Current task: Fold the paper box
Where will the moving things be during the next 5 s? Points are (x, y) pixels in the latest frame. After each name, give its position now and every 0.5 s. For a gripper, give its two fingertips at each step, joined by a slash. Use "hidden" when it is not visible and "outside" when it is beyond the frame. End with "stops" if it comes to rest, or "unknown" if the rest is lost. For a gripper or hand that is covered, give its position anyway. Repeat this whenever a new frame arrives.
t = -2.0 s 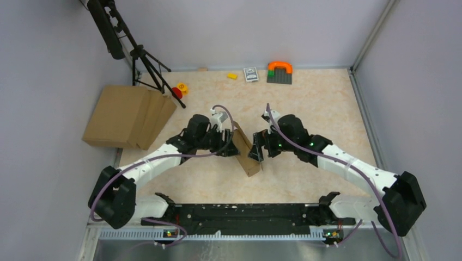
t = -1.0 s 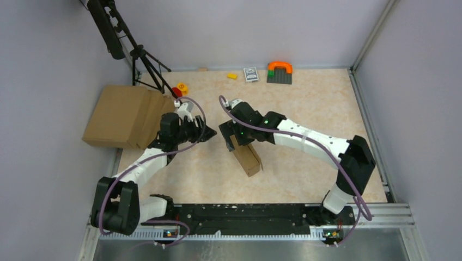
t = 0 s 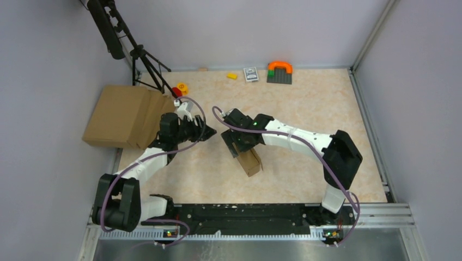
brown cardboard box: (245, 151) (248, 156) (252, 161) stops
robot's left gripper: (208, 131)/(215, 131) (209, 131)/(216, 131) (217, 134)/(223, 137) (227, 138)/(233, 145) (226, 137)/(232, 143) (232, 138)/(235, 141) (235, 145)/(237, 145) stops
robot's right gripper: (235, 154)/(249, 145) (243, 158)/(251, 152) (251, 164)/(258, 155) stops

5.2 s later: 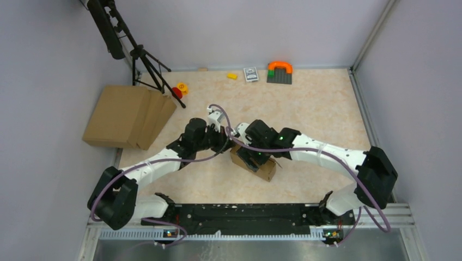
robot's right gripper: (249, 166)/(259, 154) (260, 158)/(275, 148) (273, 166)/(286, 160) (278, 162)/(285, 160) (277, 159)/(280, 158) (281, 160)/(284, 159) stops

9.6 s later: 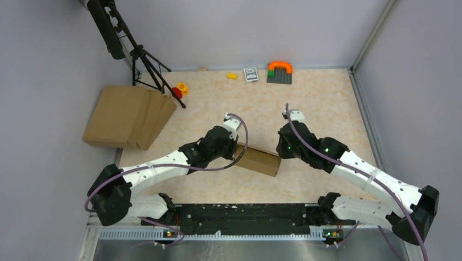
robot's left gripper: (236, 148)/(236, 148) (236, 150)/(236, 150) (233, 150)/(234, 150) (235, 167)/(235, 167) (241, 169)/(241, 169) (239, 165)/(239, 165) (238, 165)/(238, 165) (227, 150)/(227, 150) (239, 143)/(242, 140) (244, 142)/(246, 139) (249, 144)/(249, 144)
robot's right gripper: (278, 148)/(278, 148) (279, 164)/(279, 164) (276, 154)/(278, 153) (253, 155)/(269, 147) (245, 159)/(260, 147) (243, 168)/(258, 154) (246, 168)/(260, 154) (249, 167)/(264, 152) (252, 172)/(266, 157) stops

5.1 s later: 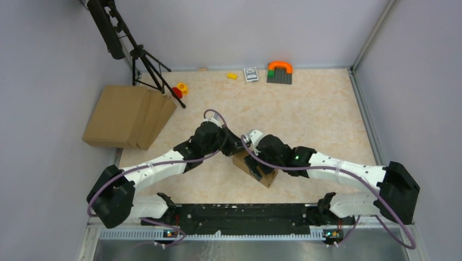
robot's left gripper: (249, 144)/(249, 144) (250, 148)/(250, 148) (250, 149)/(250, 149) (249, 151)/(249, 151) (249, 152)/(249, 152) stops
robot's right gripper: (251, 172)/(263, 159) (251, 171)/(263, 159) (252, 171)/(263, 160) (254, 169)/(261, 161) (254, 169)/(261, 161) (254, 169)/(261, 161) (252, 170)/(263, 159) (251, 170)/(265, 156) (264, 158)/(264, 158) (271, 171)/(271, 171) (270, 172)/(270, 172)

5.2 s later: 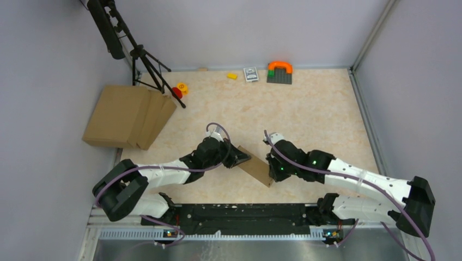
robot's left gripper: (250, 156)/(250, 156) (250, 157)/(250, 157) (250, 156)/(250, 156) (242, 142)/(242, 142) (230, 151)/(230, 151) (234, 154)/(234, 154) (233, 154)/(233, 154) (236, 151)/(236, 151) (228, 151)/(228, 151) (232, 184)/(232, 184) (245, 179)/(245, 179)
robot's right gripper: (270, 174)/(270, 174) (271, 176)/(271, 175) (266, 165)/(267, 165) (264, 168)/(264, 168) (264, 168)/(264, 168) (264, 168)/(264, 168) (264, 168)/(264, 168) (264, 168)/(264, 168) (270, 159)/(270, 159) (264, 151)/(264, 151) (258, 153)/(258, 153)

